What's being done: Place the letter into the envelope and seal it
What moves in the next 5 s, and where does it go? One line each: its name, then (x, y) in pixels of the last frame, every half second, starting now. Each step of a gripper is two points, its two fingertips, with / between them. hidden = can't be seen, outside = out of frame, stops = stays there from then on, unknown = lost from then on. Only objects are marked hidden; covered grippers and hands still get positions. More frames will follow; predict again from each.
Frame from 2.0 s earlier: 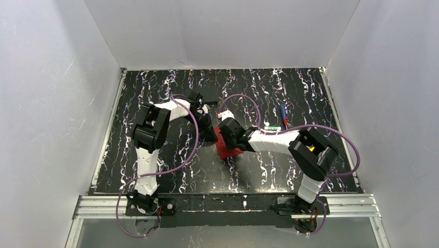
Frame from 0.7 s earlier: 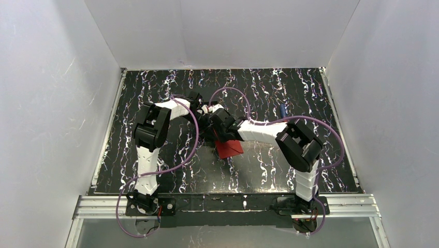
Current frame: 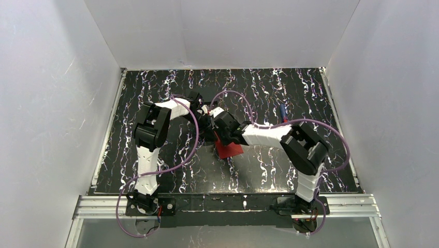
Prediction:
robot's left gripper: (218, 140)/(218, 140) (218, 140)/(218, 140) (217, 140)/(217, 140) (217, 140)/(217, 140) (217, 139)/(217, 139) (216, 138)/(216, 138) (204, 119)/(212, 114) (168, 116)/(186, 107) (170, 113)/(187, 104) (171, 113)/(188, 104) (180, 113)/(196, 105)
robot's right gripper: (222, 141)/(223, 140) (222, 142)/(223, 141) (223, 143)/(223, 143) (221, 143)/(221, 142) (223, 146)/(224, 145) (240, 156)/(242, 155) (261, 121)/(273, 121) (275, 121)/(284, 125) (275, 124)/(281, 128) (275, 127)/(280, 131) (277, 130)/(278, 131)

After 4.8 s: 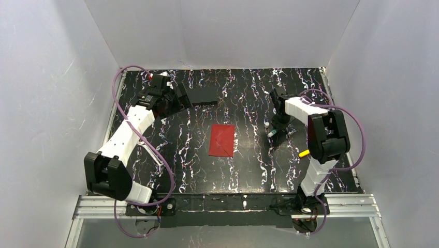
green and white glue stick: (274, 132) (254, 120) (235, 108) (230, 100) (229, 95) (229, 96) (228, 99) (227, 98) (223, 96) (220, 89) (211, 97)
robot's left gripper: (174, 114)/(191, 105) (205, 113)/(218, 108) (228, 109)/(232, 107) (232, 102)/(233, 100) (234, 101)/(235, 100) (233, 103)/(234, 102) (232, 107)/(232, 106) (231, 105)/(232, 104) (227, 103)/(227, 104) (225, 96)/(226, 96) (212, 106)/(214, 106)
robot's right gripper: (278, 131)/(279, 131) (254, 110)/(256, 111) (229, 101)/(230, 101) (228, 95)/(229, 95) (228, 90)/(229, 91) (227, 92)/(233, 95) (226, 90)/(231, 92) (225, 87)/(226, 88) (223, 85)/(222, 84) (221, 76)/(227, 80) (214, 83)/(224, 88)

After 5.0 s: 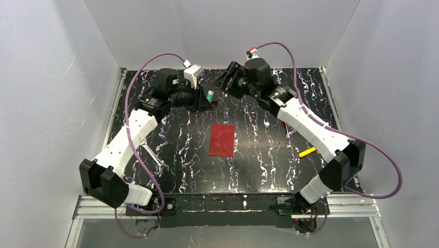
robot's left gripper: (211, 106)/(213, 107) (210, 108)/(212, 108) (211, 107)/(213, 108) (222, 108)/(222, 109) (220, 102)/(221, 103) (211, 102)/(213, 103) (211, 103)/(212, 104) (211, 103)/(213, 104) (220, 111)/(220, 112) (217, 104)/(219, 105) (212, 104)/(214, 105)
robot's right gripper: (212, 83)/(222, 89) (207, 89)/(216, 93) (206, 92)/(208, 94) (213, 91)/(214, 91) (210, 84)/(219, 86) (207, 87)/(211, 89) (205, 85)/(208, 86) (205, 91)/(209, 92) (210, 97)/(211, 96) (209, 89)/(218, 90) (207, 90)/(216, 93)

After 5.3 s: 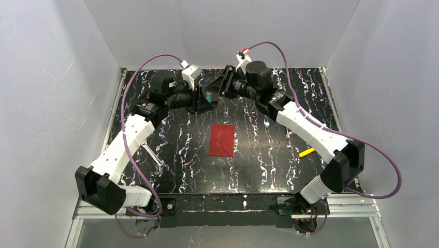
green and white glue stick: (209, 97) (209, 97) (210, 99) (215, 103) (211, 96) (211, 100) (212, 106) (212, 107) (211, 104) (204, 94) hidden
robot's left gripper: (212, 106)/(214, 107) (212, 106)/(214, 107) (213, 106)/(215, 107) (221, 112)/(221, 114) (214, 104)/(216, 105) (213, 105)/(215, 106) (219, 115)/(220, 117) (219, 106)/(221, 107) (219, 105)/(220, 106) (209, 92)/(211, 91) (208, 92)/(210, 90)
robot's right gripper: (206, 87)/(211, 89) (202, 89)/(209, 91) (205, 90)/(207, 90) (211, 96)/(212, 92) (210, 87)/(219, 88) (210, 88)/(211, 88) (208, 99)/(208, 98) (209, 93)/(210, 92) (209, 93)/(217, 89) (208, 98)/(219, 94) (200, 97)/(209, 94)

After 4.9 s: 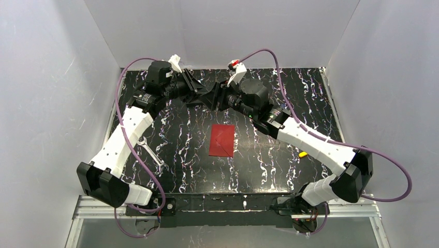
green and white glue stick: hidden hidden (208, 97) (209, 100) (209, 100) (210, 101) (207, 98) (208, 87) (207, 83) (205, 89) (201, 90)
robot's left gripper: (208, 92)/(210, 90) (210, 95)/(212, 95) (214, 104)/(215, 105) (214, 103)/(214, 105) (215, 103)/(216, 105) (218, 106)/(217, 107) (213, 108)/(212, 110) (216, 89)/(216, 91) (215, 89)/(216, 89) (211, 89)/(212, 88) (207, 90)/(209, 88)
robot's right gripper: (199, 97)/(209, 94) (202, 93)/(216, 90) (200, 86)/(209, 87) (203, 91)/(208, 91) (205, 89)/(208, 89) (208, 92)/(209, 90) (208, 95)/(207, 91) (209, 72)/(215, 71) (208, 74)/(212, 74) (217, 86)/(229, 87) (199, 103)/(214, 100)

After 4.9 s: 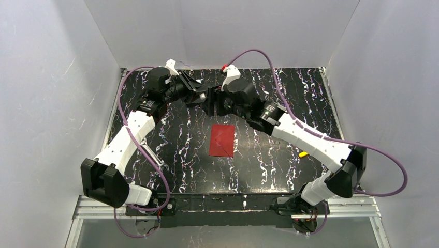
green and white glue stick: (201, 90) (201, 90) (201, 91) (202, 92) (204, 97) (206, 101) (207, 105) (205, 109) (203, 113) stops
robot's left gripper: (208, 90)/(209, 88) (207, 89)/(208, 87) (207, 87)/(208, 85) (202, 90)/(205, 81) (202, 98)/(207, 88) (203, 105)/(205, 96) (203, 102)/(203, 98) (203, 105)/(203, 101) (203, 107)/(203, 105) (198, 115)/(199, 113) (200, 115)/(201, 113)
robot's right gripper: (201, 105)/(216, 102) (199, 95)/(212, 93) (200, 93)/(205, 92) (203, 98)/(206, 96) (205, 101)/(207, 98) (206, 106)/(208, 103) (209, 108)/(211, 106) (209, 111)/(211, 109) (204, 115)/(219, 102) (236, 102)/(253, 103) (259, 121)/(272, 123)

